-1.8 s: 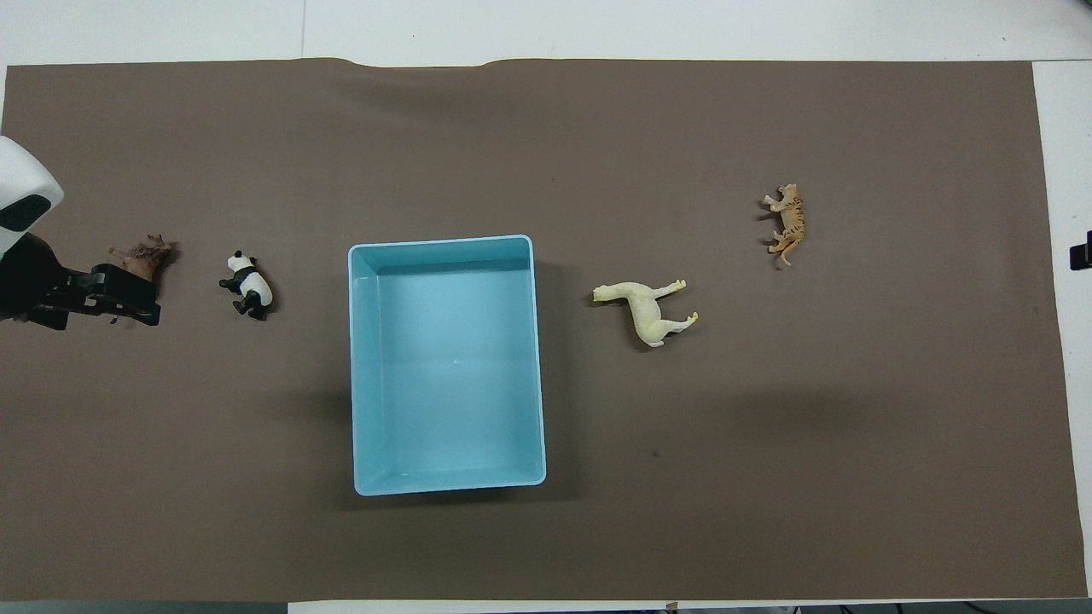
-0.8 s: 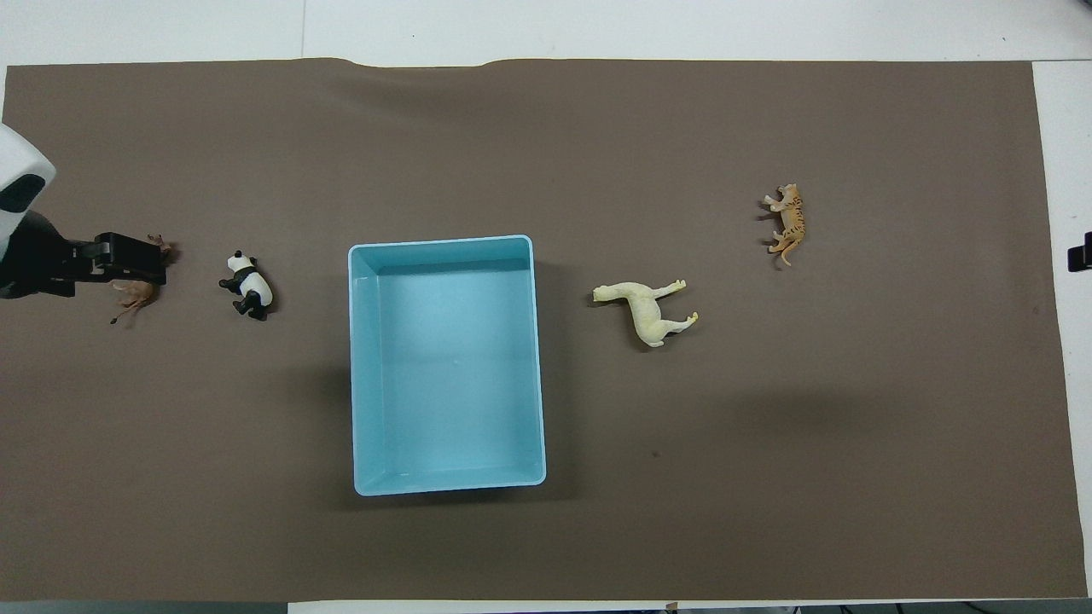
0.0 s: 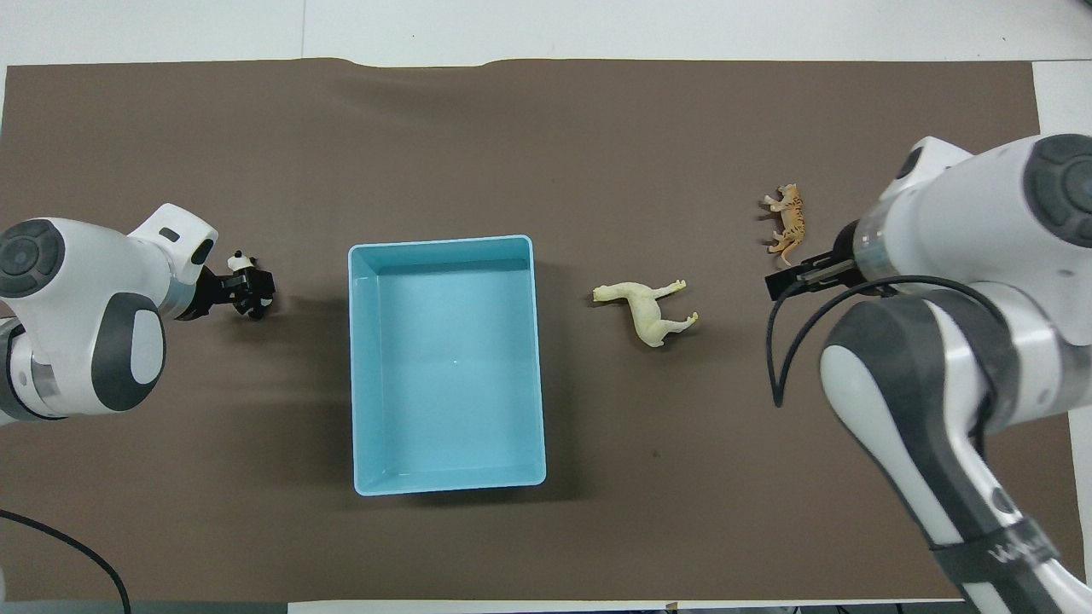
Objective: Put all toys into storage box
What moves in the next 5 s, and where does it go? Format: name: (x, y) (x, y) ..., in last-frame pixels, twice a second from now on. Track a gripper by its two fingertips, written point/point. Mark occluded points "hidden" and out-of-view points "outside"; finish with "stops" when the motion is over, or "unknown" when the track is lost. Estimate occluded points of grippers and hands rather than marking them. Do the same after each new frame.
black and white toy panda: (249, 287) (249, 287) (247, 287) hidden hidden hidden (440, 360) (440, 360) (440, 360) (440, 360) hidden
cream toy horse: (648, 310) (648, 310) (648, 310) (648, 310) (647, 314) (644, 317) (643, 317) (646, 315) (600, 283) (560, 256) hidden
robot's left gripper: (264, 288)/(205, 304) (272, 290)/(216, 309) (273, 291)/(227, 308) (259, 283)/(233, 294) (295, 251)/(266, 267) (423, 334)/(393, 348) (405, 331)/(335, 361) (209, 270)/(136, 289) (135, 239)/(63, 240) (127, 233)/(59, 229) (146, 244)/(82, 238)
robot's right gripper: (849, 261)/(778, 285) (741, 260)/(681, 287) (692, 274)/(633, 294) (669, 291)/(614, 309) (668, 299)/(611, 314) (677, 314)/(621, 332) (670, 306)/(618, 321) (659, 304)/(633, 311) (673, 274)/(641, 280) (515, 288)/(481, 292) (499, 310)/(450, 315)

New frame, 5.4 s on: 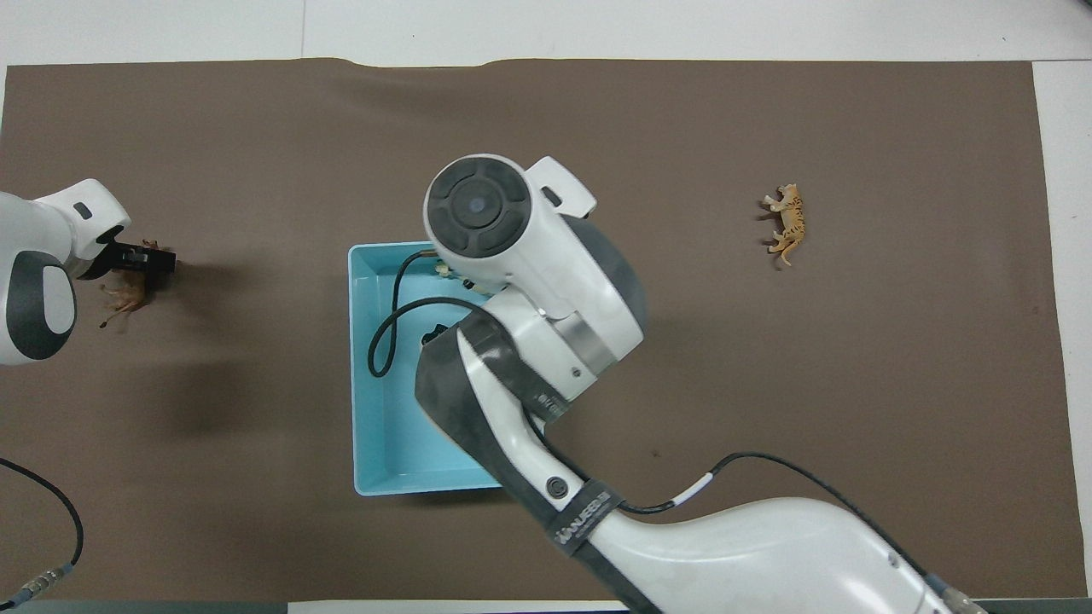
brown toy lion: (135, 280) (141, 277) (163, 238) (286, 247) (409, 293) (409, 316) (411, 312) (411, 312) (411, 312) (405, 303) (403, 301)
orange toy tiger: (787, 223) hidden (787, 223) (788, 223) (789, 222) (788, 221) (789, 210) (572, 229) (468, 279) (446, 299) (444, 299)
robot's left gripper: (163, 261)/(101, 254) (167, 266)/(116, 261) (144, 242)/(132, 242) (288, 212)/(278, 214) (431, 294)/(406, 301) (416, 277)/(347, 297) (240, 232)/(157, 259) (204, 232)/(118, 254) (150, 252)/(62, 270) (142, 273)/(54, 291) (146, 269)/(58, 286)
robot's right gripper: (560, 269)/(490, 269) (766, 182)/(696, 172) (831, 196)/(769, 187) (829, 212)/(770, 209) (822, 217)/(765, 214) (798, 214)/(778, 213) (792, 197)/(770, 197) (590, 209)/(566, 207) (472, 295)/(448, 296) (520, 275)/(453, 272) (728, 152)/(650, 150)

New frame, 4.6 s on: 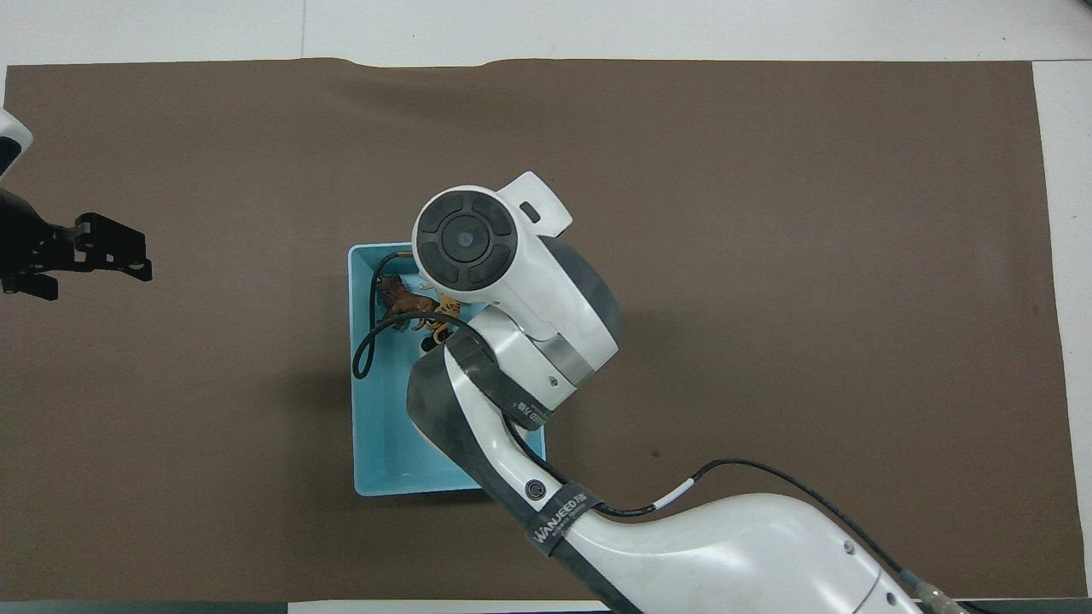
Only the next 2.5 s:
robot's right gripper: (532, 264)/(463, 258) (776, 135)/(696, 134) (1001, 139)/(911, 131) outside/(1041, 217) outside/(1040, 243) outside/(1047, 233)

